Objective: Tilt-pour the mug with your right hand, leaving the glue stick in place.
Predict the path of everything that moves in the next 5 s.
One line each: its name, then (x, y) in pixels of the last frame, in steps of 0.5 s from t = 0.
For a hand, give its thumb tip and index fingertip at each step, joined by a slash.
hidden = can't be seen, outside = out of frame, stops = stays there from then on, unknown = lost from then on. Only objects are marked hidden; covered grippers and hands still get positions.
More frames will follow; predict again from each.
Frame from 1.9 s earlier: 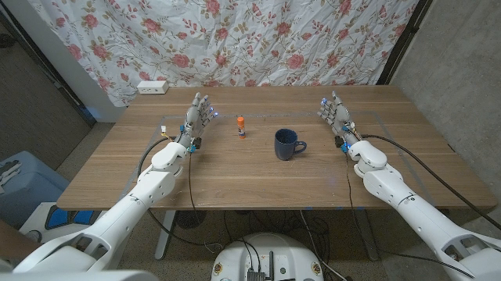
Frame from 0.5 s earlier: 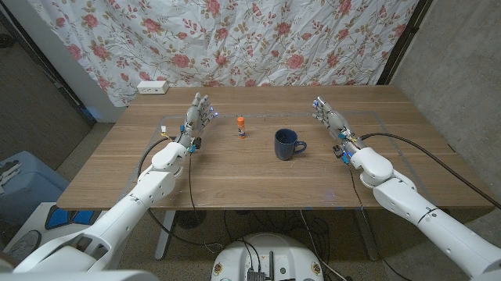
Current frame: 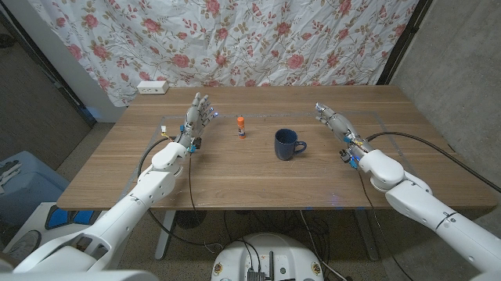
right robot hand: (318, 105)/(317, 106) (313, 112)/(319, 107) (307, 121)/(315, 110) (301, 130)/(311, 113) (296, 137)/(308, 116) (292, 142)/(304, 119) (288, 147)/(300, 122) (284, 149)/(296, 124) (281, 151)/(292, 125) (279, 152)/(289, 126) (279, 150)/(287, 127)

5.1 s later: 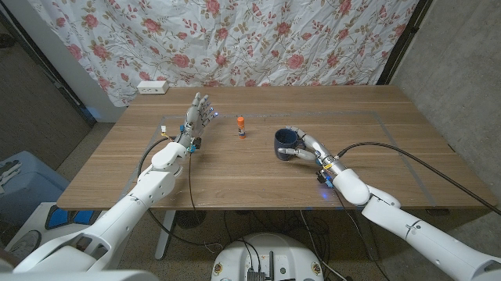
dark blue mug: (287, 144) (287, 144) (287, 144) (286, 144) (286, 144) (285, 143) (286, 140) (290, 137) (295, 135) (299, 133) (303, 132)
right robot hand: (279, 150)/(287, 127) (279, 149)/(286, 127) (278, 149)/(286, 127) (278, 148)/(286, 127) (277, 149)/(285, 129) (277, 147)/(286, 127) (279, 144)/(288, 124) (282, 141)/(292, 121) (286, 140)/(296, 119) (290, 139)/(300, 116) (295, 138)/(303, 114)

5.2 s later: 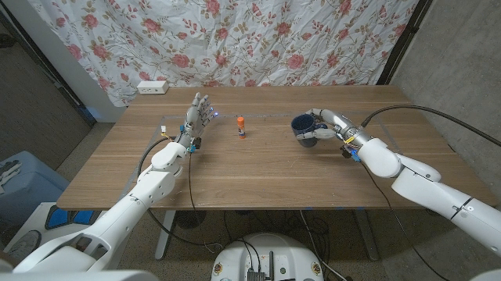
dark blue mug: (305, 131) (309, 129) (312, 127) (315, 126) (319, 126) (323, 125) (326, 125) stops
right robot hand: (297, 137)/(305, 113) (299, 137)/(307, 112) (302, 136)/(308, 111) (305, 136)/(309, 110) (309, 137)/(312, 110) (313, 139)/(313, 110) (318, 140)/(315, 111) (321, 141)/(315, 112) (323, 142)/(315, 113) stops

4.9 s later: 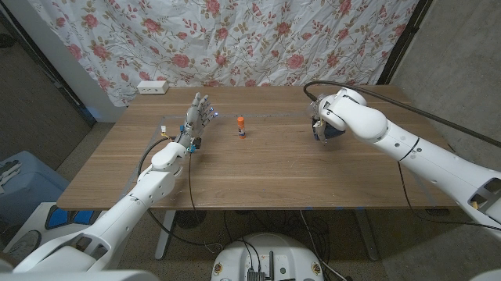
dark blue mug: (329, 126) (326, 126) (323, 125) (321, 125) (319, 125) (317, 125) (315, 126) (314, 127) (312, 129) (311, 132) (310, 134)
right robot hand: (326, 143)/(315, 115) (323, 143)/(312, 115) (315, 141)/(310, 113) (312, 139)/(311, 112) (308, 137)/(312, 110) (305, 135)/(313, 108) (303, 132)/(314, 109) (301, 131)/(314, 111) (300, 131)/(315, 113) stops

